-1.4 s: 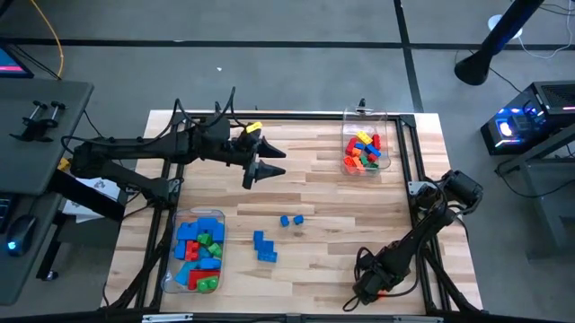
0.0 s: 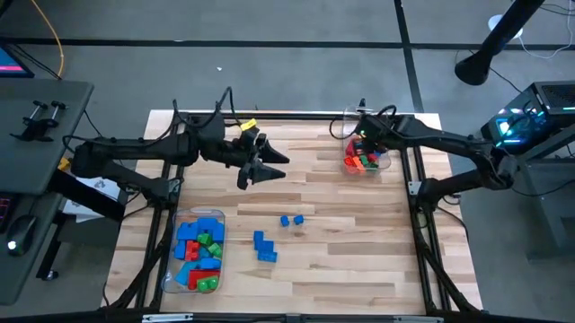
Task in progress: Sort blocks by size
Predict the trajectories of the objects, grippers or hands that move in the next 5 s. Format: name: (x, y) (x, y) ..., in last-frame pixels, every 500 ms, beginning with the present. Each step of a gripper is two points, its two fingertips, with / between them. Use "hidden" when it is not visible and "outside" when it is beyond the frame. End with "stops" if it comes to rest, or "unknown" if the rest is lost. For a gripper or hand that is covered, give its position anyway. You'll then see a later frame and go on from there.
small blue block: (298, 220) (298, 220) (298, 220) (298, 220) hidden hidden hidden hidden (349, 155) stops
robot's left gripper: (289, 161)/(286, 173) (290, 162)/(286, 175) (288, 167)/(285, 179) (288, 167)/(285, 179) (288, 166)/(285, 179) (287, 170)/(283, 182) (269, 183)/(266, 199) (291, 187)/(294, 198) (279, 206)/(278, 222) (281, 208)/(288, 222) (278, 211)/(284, 225)
robot's right gripper: (370, 146)/(378, 144) (362, 150)/(375, 148) (337, 171)/(347, 166) (298, 227)/(301, 214) (299, 224)/(296, 211) (298, 225)/(296, 215) (320, 188)/(321, 183) (363, 141)/(371, 139) (357, 139)/(371, 136) (361, 145)/(375, 141) (362, 144)/(377, 140)

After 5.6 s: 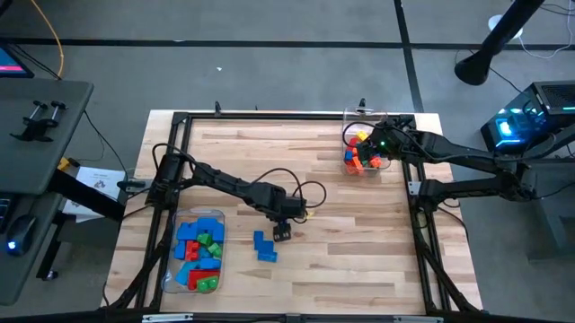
small blue block: hidden hidden (331, 156) (346, 150) (358, 146) stops
robot's left gripper: (283, 211)/(286, 226) (286, 213)/(286, 219) (329, 156)/(331, 160) (357, 144)/(359, 150) (350, 138)/(357, 152) (289, 166)/(297, 179) (260, 221)/(260, 240) (259, 223)/(259, 238) (262, 238)/(262, 238) (258, 235)/(258, 235) (254, 239)/(254, 239)
robot's right gripper: (362, 144)/(377, 140) (359, 145)/(373, 142) (358, 118)/(365, 114) (347, 124)/(356, 120) (347, 119)/(355, 115) (348, 124)/(357, 119) (350, 133)/(361, 128) (338, 167)/(346, 158) (330, 220)/(331, 220) (324, 236)/(324, 236) (326, 237)/(326, 237)

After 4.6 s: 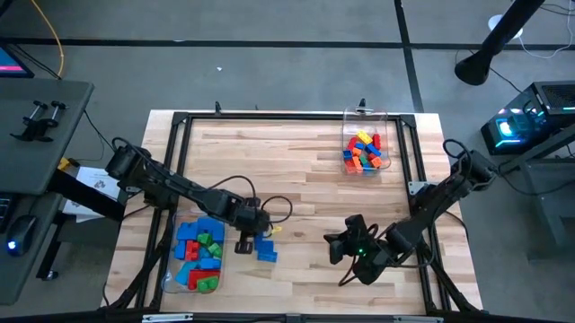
blue rectangular block: (259, 240) (263, 230) (268, 221) hidden hidden hidden hidden (318, 172) (337, 156) (349, 152) (349, 159)
robot's left gripper: (259, 233)/(259, 233) (256, 240)/(256, 240) (263, 224)/(263, 224) (268, 220)/(268, 223) (265, 205)/(271, 220) (266, 207)/(274, 221) (268, 207)/(275, 221) (293, 195)/(295, 199) (344, 148)/(346, 152) (350, 134)/(359, 145) (310, 187)/(314, 204)
robot's right gripper: (324, 237)/(325, 237) (326, 237)/(326, 237) (326, 237)/(326, 237) (326, 237)/(326, 237) (326, 236)/(326, 236) (329, 234)/(329, 234) (328, 234)/(328, 234) (325, 212)/(325, 212) (336, 174)/(336, 174) stops

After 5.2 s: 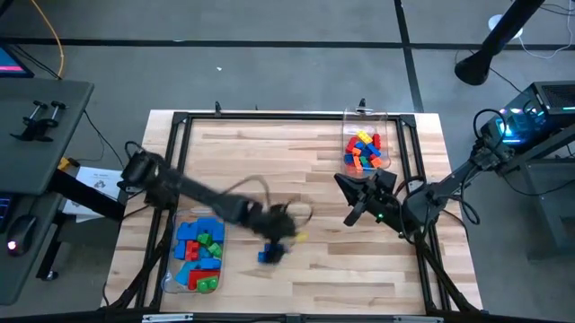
blue rectangular block: (274, 248) hidden hidden hidden (339, 154) (341, 149) (346, 139) (348, 134) stops
blue rectangular block: (267, 257) (267, 257) (263, 257) (261, 257) (261, 257) (261, 257) (261, 257) (261, 257) (261, 257) (261, 257) (279, 234)
robot's left gripper: (296, 228)/(294, 247) (283, 237)/(284, 255) (281, 237)/(281, 255) (282, 242)/(282, 249) (331, 184)/(333, 189) (359, 136)/(362, 139) (363, 134)/(372, 146) (311, 212)/(312, 231) (265, 246)/(263, 267) (260, 248)/(260, 267) (274, 233)/(274, 239)
robot's right gripper: (336, 174)/(336, 174) (335, 176)/(335, 176) (335, 177)/(335, 177) (334, 177)/(334, 177) (343, 167)/(343, 167) (346, 162)/(346, 162) (346, 162)/(346, 162) (343, 165)/(343, 165) (338, 171)/(338, 171) (338, 171)/(338, 171) (340, 165)/(340, 165)

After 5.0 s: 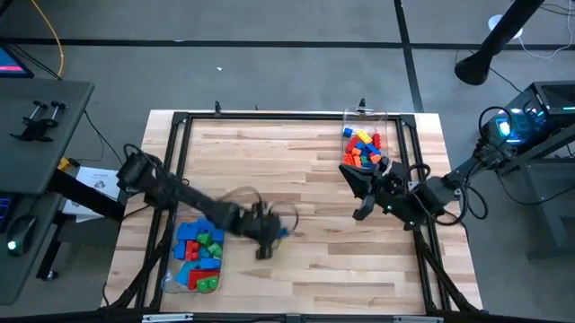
blue rectangular block: (279, 234) (329, 161) hidden (353, 152) (353, 152) hidden hidden (353, 152) stops
robot's left gripper: (274, 233)/(274, 239) (326, 164)/(328, 168) (356, 148)/(360, 152) (341, 141)/(346, 148) (282, 132)/(287, 141) (238, 148)/(239, 156) (233, 160)/(232, 168) (234, 165)/(234, 173) (235, 167)/(235, 176) (234, 167)/(235, 175) (226, 162)/(224, 170)
robot's right gripper: (340, 165)/(340, 165) (335, 137)/(335, 137) (329, 116)/(329, 116) (351, 101)/(351, 101) (337, 122)/(337, 122) (332, 125)/(332, 125) (330, 142)/(330, 142) (340, 167)/(340, 167) (361, 171)/(361, 171) (353, 164)/(353, 164) (351, 174)/(351, 174)

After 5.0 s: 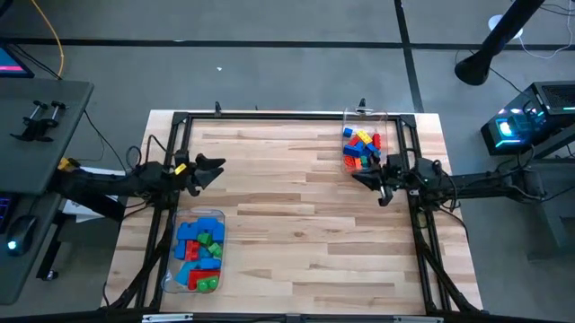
robot's left gripper: (226, 162)/(224, 170) (224, 164)/(223, 172) (226, 167)/(225, 175) (226, 167)/(226, 175) (225, 165)/(226, 180) (228, 180)/(226, 197) stops
robot's right gripper: (351, 174)/(351, 174) (346, 181)/(346, 181) (346, 189)/(346, 189) (347, 190)/(347, 190) (347, 190)/(347, 190) (347, 190)/(347, 190) (347, 191)/(347, 190) (348, 191)/(348, 191) (358, 195)/(358, 195) (362, 188)/(362, 188) (361, 188)/(361, 188)

